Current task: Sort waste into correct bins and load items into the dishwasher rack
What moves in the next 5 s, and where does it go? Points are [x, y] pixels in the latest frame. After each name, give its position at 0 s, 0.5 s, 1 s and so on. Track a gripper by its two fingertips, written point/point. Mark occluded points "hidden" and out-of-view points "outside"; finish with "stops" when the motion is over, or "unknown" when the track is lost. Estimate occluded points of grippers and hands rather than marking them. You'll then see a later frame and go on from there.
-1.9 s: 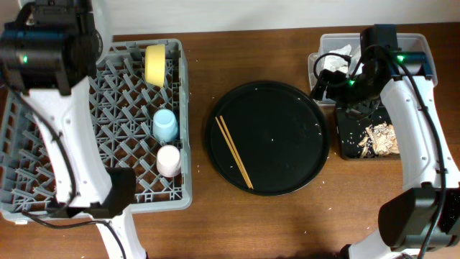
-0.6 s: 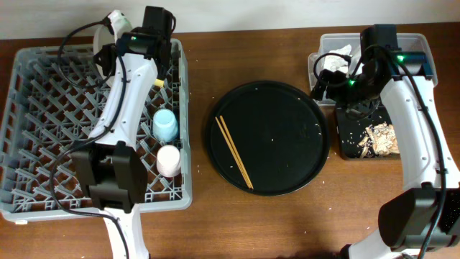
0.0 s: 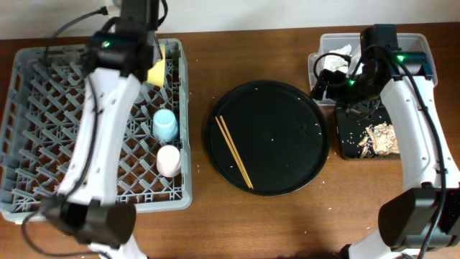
wooden chopstick: [236, 152] [236, 152] [236, 152] [237, 151] [239, 145] [245, 143] [268, 129] [251, 144] [241, 154] [223, 142] [168, 122]
wooden chopstick: [233, 153] [233, 153] [233, 153] [234, 152] [236, 145] stops
robot's left gripper: [111, 55]/[141, 49] [223, 121]/[248, 117] [224, 124]/[244, 118] [221, 129]/[241, 123] [234, 125]/[249, 123] [241, 126]/[254, 126] [187, 79]/[187, 79] [231, 113]/[249, 113] [221, 127]/[235, 123] [232, 129]/[232, 129] [123, 64]/[124, 64]

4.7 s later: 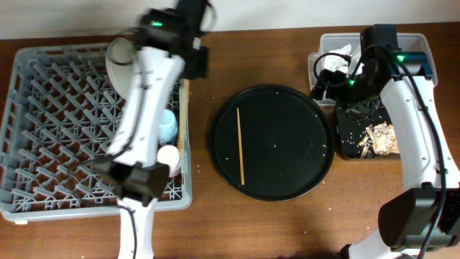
wooden chopstick: [183, 115] [158, 127] hidden [144, 134] stops
wooden chopstick: [240, 146] [240, 146] [240, 146] [240, 144] [239, 132] [169, 117] hidden hidden [144, 124] stops
robot's left gripper: [195, 75]/[195, 75] [124, 80]/[142, 80] [207, 100]/[230, 101] [233, 135]/[250, 133] [241, 134]/[241, 134] [137, 81]/[137, 81] [116, 99]/[137, 97] [117, 135]/[140, 128] [105, 156]/[147, 143] [93, 151]/[137, 140] [100, 170]/[140, 163]

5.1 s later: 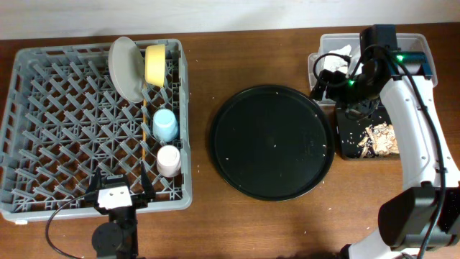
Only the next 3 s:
robot's right gripper: [311, 96]/[342, 110] [317, 61]/[358, 61] [325, 138]/[365, 133] [316, 158]/[352, 154] stops

